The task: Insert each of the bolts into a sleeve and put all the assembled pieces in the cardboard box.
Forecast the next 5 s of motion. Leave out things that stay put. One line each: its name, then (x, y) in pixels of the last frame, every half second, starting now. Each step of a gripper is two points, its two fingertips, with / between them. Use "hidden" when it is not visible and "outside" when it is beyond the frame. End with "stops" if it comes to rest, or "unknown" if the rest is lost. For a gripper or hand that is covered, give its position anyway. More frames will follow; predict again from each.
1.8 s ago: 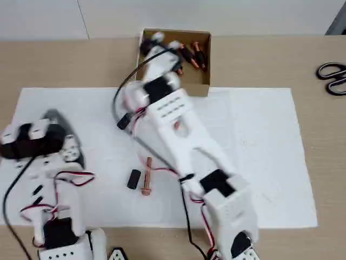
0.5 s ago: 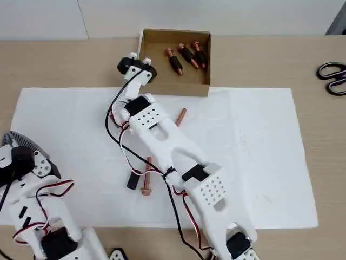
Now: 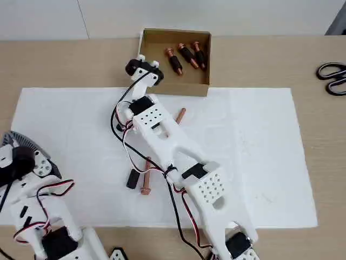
black sleeve: (123, 123) (126, 123) (135, 118) (181, 125) (199, 144) (203, 139) (205, 139) (205, 139) (205, 133) (207, 124) (208, 116)
left gripper: (6, 132)/(10, 131) (6, 133)/(10, 131) (16, 127)/(19, 126) (16, 127)/(19, 126) (16, 127)/(19, 126) (16, 127)/(19, 126) (16, 127)/(19, 126) (16, 127)/(19, 126) (30, 128)/(34, 127) (48, 130)/(53, 129) (66, 131)/(71, 130)
right gripper: (120, 123)/(132, 125) (123, 120)/(132, 124) (131, 112)/(142, 116) (177, 117)/(188, 120) (194, 137)/(206, 139) (197, 134)/(210, 135) (199, 135)/(211, 135) (199, 135)/(211, 135) (199, 129)/(211, 129) (200, 121)/(213, 121) (201, 113)/(214, 113)

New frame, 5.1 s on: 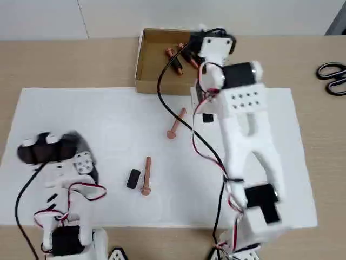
copper bolt: (176, 123) (176, 123) (176, 123) (176, 123) (176, 123) (176, 123) (176, 123) (176, 123) (173, 120) (160, 129) (150, 136)
left gripper: (70, 132)/(75, 131) (74, 137)/(79, 137) (78, 143)/(83, 143) (101, 136)/(109, 137) (136, 120)/(150, 123) (159, 117)/(176, 122) (171, 124)/(188, 131) (170, 131)/(185, 138) (169, 127)/(176, 131) (150, 130)/(154, 135) (136, 133)/(137, 139)
right gripper: (202, 111)/(215, 111) (207, 120)/(219, 120) (212, 129)/(224, 129) (224, 134)/(236, 134) (242, 137)/(253, 137) (249, 140)/(259, 139) stops

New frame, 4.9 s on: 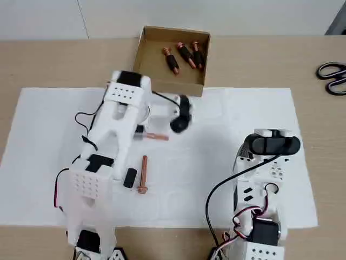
copper bolt: (150, 136) (150, 138) (150, 138) (150, 138) (150, 137) (152, 125) (153, 114) (169, 84) (191, 50) (200, 47) (204, 56)
left gripper: (136, 133)/(137, 139) (137, 134)/(137, 140) (137, 113)/(142, 115) (121, 112)/(130, 109) (139, 143)/(149, 134) (140, 129)/(148, 123) (142, 114)/(148, 112) (163, 82)/(169, 80) (187, 47)/(196, 48) (197, 46)/(208, 47) (200, 57)/(212, 58)
right gripper: (248, 141)/(259, 140) (248, 141)/(259, 140) (248, 141)/(259, 140) (248, 141)/(259, 140) (244, 142)/(255, 141) (236, 142)/(247, 140) (228, 141)/(238, 139) (207, 133)/(220, 130) (208, 116)/(223, 112) stops

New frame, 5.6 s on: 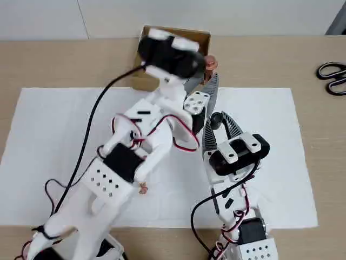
black sleeve: (216, 120) hidden hidden (201, 119) (199, 120) stops
copper bolt: (209, 68) (205, 84) (201, 96) (195, 95) (200, 100) (204, 106) (205, 109) (204, 110) (203, 108) (203, 104) (203, 100)
left gripper: (204, 71)/(217, 73) (200, 85)/(216, 86) (195, 96)/(213, 96) (190, 91)/(205, 93) (194, 96)/(210, 100) (199, 100)/(214, 107) (201, 102)/(215, 110) (200, 103)/(213, 111) (199, 102)/(212, 110) (197, 99)/(212, 105) (196, 95)/(212, 101)
right gripper: (208, 116)/(223, 112) (200, 115)/(215, 111) (194, 115)/(208, 110) (193, 115)/(206, 110) (191, 117)/(205, 112) stops

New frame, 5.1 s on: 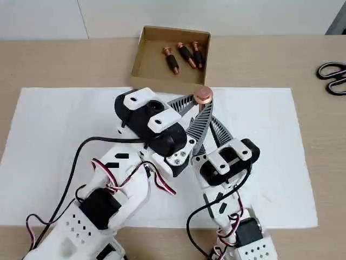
black sleeve: (197, 121) (196, 121) (196, 120) (195, 120) (195, 121) (196, 122) (196, 122) (196, 123) (196, 123) (198, 124) (204, 123)
copper bolt: (203, 100) (201, 102) (199, 104) (197, 106) (198, 109) (200, 112) (200, 111) (201, 111) (200, 115) (200, 120) (206, 119)
left gripper: (196, 95)/(212, 100) (195, 96)/(210, 102) (193, 98)/(208, 104) (192, 100)/(206, 107) (193, 103)/(207, 110) (194, 106)/(208, 114) (194, 105)/(209, 113) (195, 105)/(209, 114) (195, 109)/(215, 124) (185, 111)/(212, 134) (143, 99)/(157, 109)
right gripper: (191, 119)/(204, 113) (190, 118)/(203, 113) (189, 118)/(203, 113) (188, 118)/(202, 113) (189, 119)/(202, 114) (189, 120)/(203, 115) (189, 120)/(203, 115) (189, 120)/(203, 115) (189, 120)/(204, 115) (191, 120)/(206, 114) (197, 117)/(213, 112)

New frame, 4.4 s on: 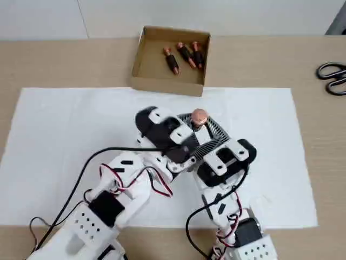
black sleeve: (197, 124) (203, 123) (216, 118) hidden hidden hidden hidden hidden (157, 71) hidden hidden
copper bolt: (198, 120) (204, 119) (217, 115) hidden hidden hidden (175, 60) (170, 61) (158, 68) hidden hidden
copper bolt in black sleeve: (171, 61) (171, 61) (171, 61) (171, 61) (171, 61) (171, 61) (171, 61) hidden (184, 58) stops
left gripper: (194, 113)/(223, 139) (152, 101)/(168, 114) (117, 100)/(122, 101) (91, 109)/(95, 110) (72, 111)/(76, 111) (69, 111)/(72, 111) (69, 111)/(72, 111) (69, 111)/(72, 111) (69, 111)/(72, 111) (65, 118)/(69, 118) (61, 127)/(65, 126)
right gripper: (190, 120)/(205, 115) (196, 118)/(212, 112) (208, 110)/(225, 105) (222, 75)/(236, 71) (194, 54)/(206, 50) (179, 58)/(191, 53) (172, 64)/(184, 58) (170, 66)/(185, 60) (163, 76)/(183, 67) (158, 93)/(177, 85) (155, 112)/(170, 105)

